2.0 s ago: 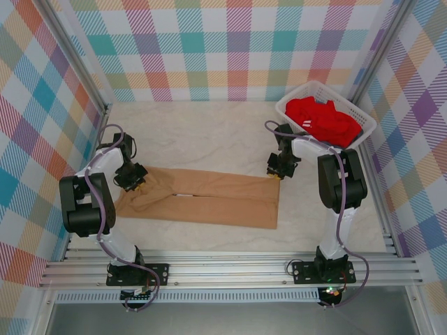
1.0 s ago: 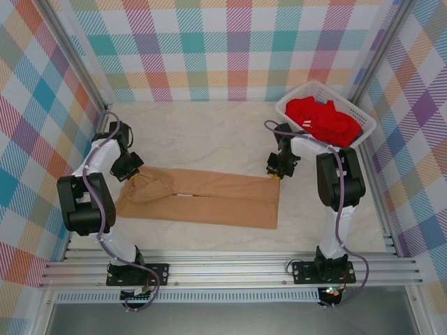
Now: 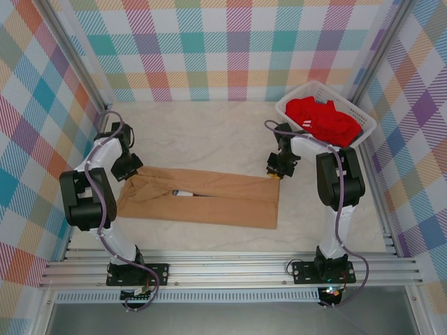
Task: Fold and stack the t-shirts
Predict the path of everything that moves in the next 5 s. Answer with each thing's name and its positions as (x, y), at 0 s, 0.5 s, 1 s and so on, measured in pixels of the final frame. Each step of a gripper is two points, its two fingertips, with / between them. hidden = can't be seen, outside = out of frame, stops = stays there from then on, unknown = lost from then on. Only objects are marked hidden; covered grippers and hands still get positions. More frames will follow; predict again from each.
robot's left gripper: (131, 177)/(131, 177) (129, 186)/(130, 185) (127, 186)/(127, 186) (131, 180)/(143, 175) (152, 185)/(158, 182) (157, 189)/(157, 188) (159, 207)/(163, 206) (158, 197)/(162, 195) (144, 181)/(145, 179) (135, 196)/(137, 193) (137, 197)/(140, 192)
robot's right gripper: (271, 176)/(274, 177) (271, 176)/(274, 177) (271, 176)/(274, 177) (271, 175)/(274, 177) (271, 175)/(274, 177) (271, 175)/(274, 177) (271, 175)/(274, 177) (271, 175)/(274, 177) (270, 176)/(273, 177) (270, 176)/(273, 177) (256, 173)/(259, 173)

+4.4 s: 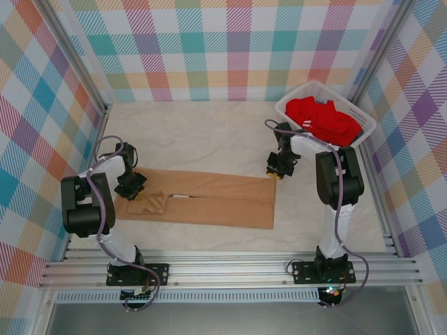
tan t-shirt: (196, 198) (199, 194) (202, 191) (213, 180) (218, 174) (217, 172) (217, 172) (217, 172) (216, 170) (215, 161) (214, 151)
robot's left gripper: (136, 197)/(137, 195) (135, 194)/(138, 189) (146, 191)/(147, 189) (192, 133)/(194, 130) (210, 122)/(212, 118) (179, 129)/(187, 121) (175, 242)/(185, 234) (190, 234)/(197, 228) (193, 229)/(193, 229) (191, 217)/(191, 217) (186, 165)/(186, 165)
robot's right gripper: (270, 176)/(273, 177) (262, 172)/(266, 173) (256, 180)/(259, 181) (259, 209)/(262, 211) (236, 213)/(240, 215) (247, 203)/(255, 207) (244, 229)/(251, 233) (243, 232)/(248, 235) (241, 229)/(241, 229) (243, 221)/(243, 221) (237, 167)/(237, 167)

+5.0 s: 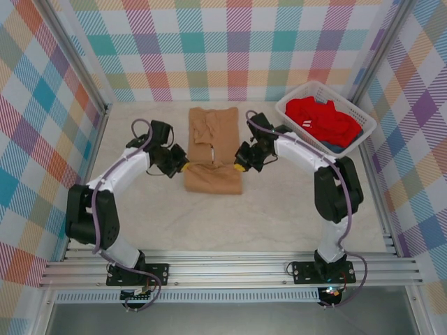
tan t-shirt: (214, 151) (214, 149) (214, 149) (214, 149) (214, 149) (214, 149) (213, 151) (212, 164) (210, 176) (209, 178) (210, 172)
robot's left gripper: (186, 166)/(186, 166) (186, 160)/(192, 153) (182, 182)/(182, 182) (186, 193)/(192, 187) (187, 192)/(192, 184) (185, 196)/(190, 188) (187, 187)/(188, 185) (185, 180)/(185, 180) (180, 207)/(180, 207) (179, 185)/(179, 185) (182, 155)/(183, 155)
robot's right gripper: (237, 167)/(237, 167) (233, 147)/(239, 153) (240, 176)/(243, 178) (238, 184)/(245, 190) (237, 185)/(240, 187) (236, 184)/(236, 184) (237, 186)/(237, 186) (239, 185)/(239, 185) (242, 205)/(242, 205) (236, 178)/(236, 178) (232, 152)/(232, 152)

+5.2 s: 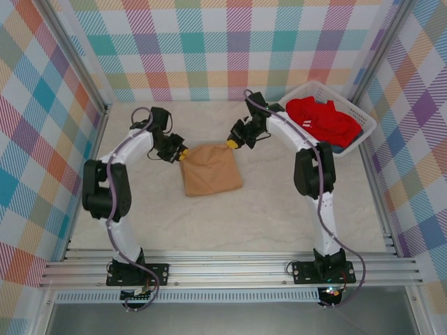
tan t-shirt: (211, 170) (211, 168) (212, 168) (212, 168) (208, 165) (206, 168) (206, 168) (206, 168) (206, 168) (206, 168) (197, 160)
robot's left gripper: (183, 155)/(185, 153) (179, 150)/(185, 142) (183, 159)/(190, 153) (188, 152)/(188, 151) (179, 145)/(179, 145) (172, 161)/(173, 159) (169, 156)/(178, 148) (213, 172)/(218, 163) (187, 183)/(194, 170) (183, 182)/(190, 177) (175, 158)/(175, 158)
robot's right gripper: (229, 144)/(229, 144) (234, 132)/(241, 138) (230, 142)/(237, 147) (230, 146)/(230, 146) (225, 140)/(225, 140) (217, 140)/(220, 143) (231, 139)/(238, 143) (245, 150)/(253, 154) (252, 152)/(260, 157) (252, 155)/(259, 160) (254, 159)/(261, 164)

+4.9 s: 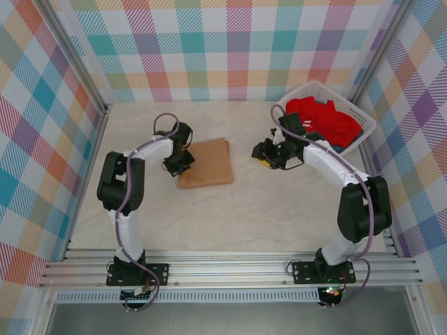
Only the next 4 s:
tan t-shirt: (204, 164) (177, 150) (150, 137) (143, 134) (138, 131) (128, 124) stops
robot's left gripper: (183, 171)/(183, 171) (139, 132)/(139, 132) (114, 131)/(123, 128) (150, 121)/(159, 117) (146, 143)/(153, 139) (139, 131)/(146, 127) (141, 119)/(159, 105) (117, 169)/(141, 155) (130, 183)/(154, 177)
robot's right gripper: (253, 157)/(260, 162) (260, 168)/(267, 173) (267, 177)/(274, 183) (263, 170)/(269, 176) (263, 171)/(270, 177) (266, 175)/(272, 181) (267, 156)/(286, 169) (306, 159)/(331, 169) (301, 177)/(326, 179)

